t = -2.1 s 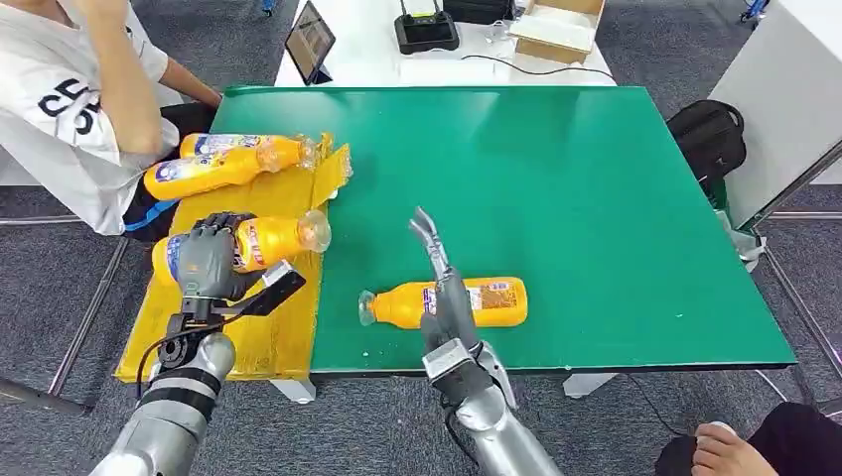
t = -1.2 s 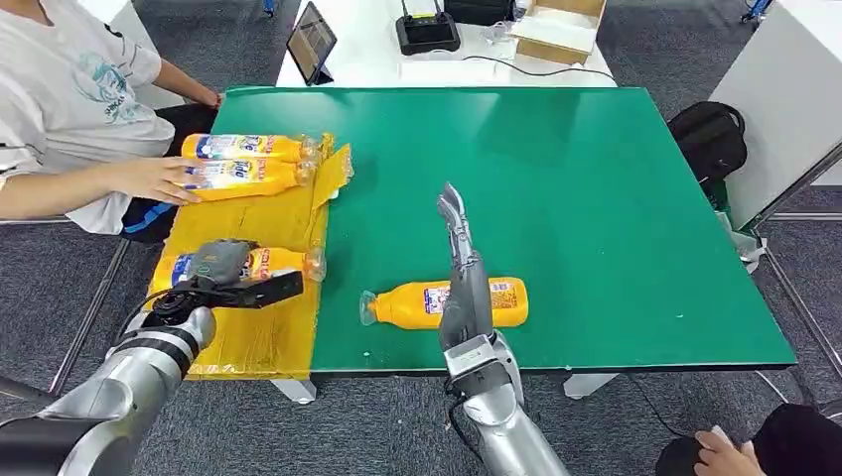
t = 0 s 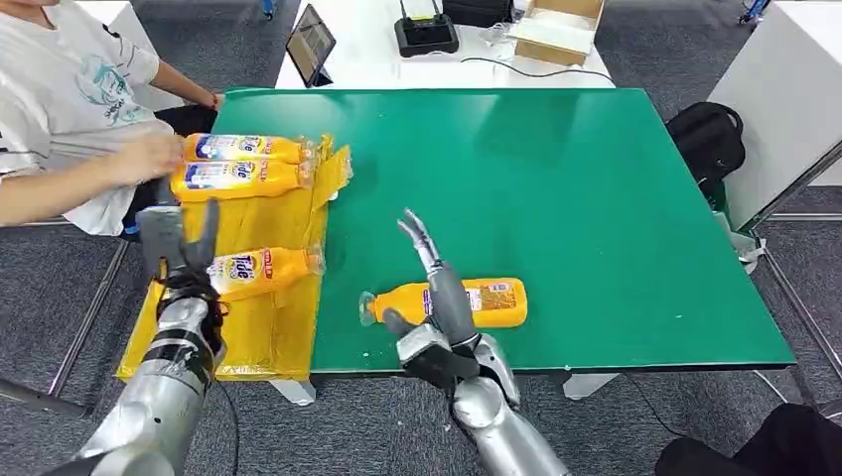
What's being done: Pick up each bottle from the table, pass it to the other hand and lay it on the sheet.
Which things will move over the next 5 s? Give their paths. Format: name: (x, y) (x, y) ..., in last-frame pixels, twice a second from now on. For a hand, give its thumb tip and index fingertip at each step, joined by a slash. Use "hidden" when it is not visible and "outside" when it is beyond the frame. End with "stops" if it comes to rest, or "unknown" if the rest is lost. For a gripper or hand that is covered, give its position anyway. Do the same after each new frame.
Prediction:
orange Tide bottle: (234, 274) (232, 245) (230, 206) stops
orange Tide bottle: (447, 304) (447, 304) (447, 301) (449, 287) (433, 289) (417, 291) (427, 272) (456, 238) (484, 205) (426, 241) (369, 277)
left robot hand: (213, 201)/(168, 197) (175, 221)/(66, 200) (213, 247)/(114, 214) (241, 254)/(153, 217) (248, 254)/(163, 219) (256, 255)/(173, 220) (260, 261)/(183, 228) (262, 270)/(193, 239) (264, 280)/(203, 250) (310, 300)/(280, 242) (345, 320)/(326, 242)
right robot hand: (388, 313)/(407, 210) (413, 320)/(432, 235) (460, 316)/(470, 256) (479, 322)/(484, 247) (471, 326)/(477, 258) (464, 330)/(470, 268) (467, 320)/(487, 263) (477, 302)/(520, 248) (488, 284)/(553, 233) (450, 312)/(499, 252) (407, 347)/(444, 280)
human hand (person in white shirt) on the left: (182, 145)/(180, 162) (168, 226)/(176, 241) (175, 181)/(182, 202) (185, 155)/(184, 176) stops

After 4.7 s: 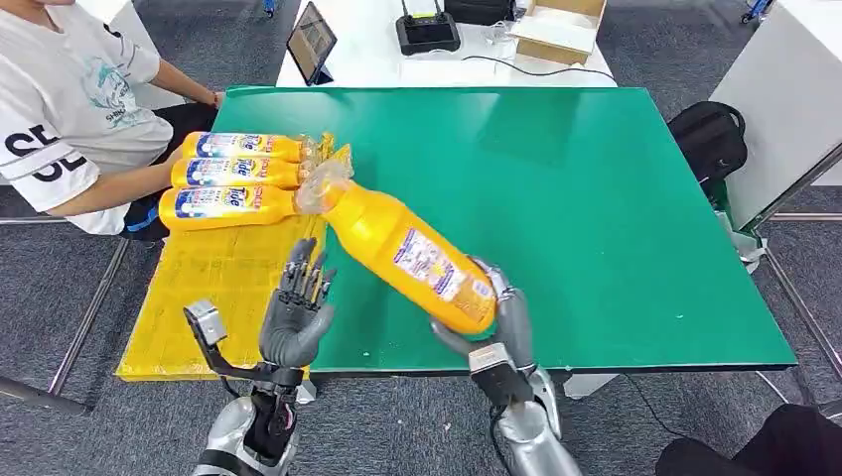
orange Tide bottle: (403, 255) (346, 292) (317, 308) (307, 316) (296, 310) (262, 279) (222, 241) (228, 238) (235, 262) (233, 270) (236, 269)
left robot hand: (329, 308)/(311, 239) (355, 327)/(337, 245) (358, 331)/(338, 246) (355, 338)/(338, 264) (345, 324)/(329, 280) (321, 288)/(292, 253) (280, 243)/(215, 231) (244, 262)/(219, 211) (238, 283)/(239, 231) (235, 288)/(237, 241) (242, 282)/(241, 232)
right robot hand: (434, 323)/(478, 260) (388, 363)/(421, 293) (366, 369)/(392, 298) (358, 374)/(375, 303) (357, 376)/(365, 304) (355, 381)/(350, 297) (347, 376)/(345, 279) (398, 333)/(403, 224) (420, 324)/(424, 209) (421, 325)/(422, 211) (418, 325)/(416, 216)
human hand (person in white shirt) on the left: (183, 151)/(182, 172) (183, 151)/(182, 172) (183, 151)/(182, 172) (183, 151)/(182, 172) (183, 151)/(182, 172) (183, 151)/(182, 172) (183, 151)/(182, 172) (181, 150)/(181, 171) (181, 150)/(180, 171) (185, 137)/(182, 160) (185, 127)/(189, 144)
second person's hand: outside outside outside outside outside outside outside (754, 445)/(727, 443) (723, 446)/(697, 445) (747, 454)/(697, 446) (775, 452)/(730, 451)

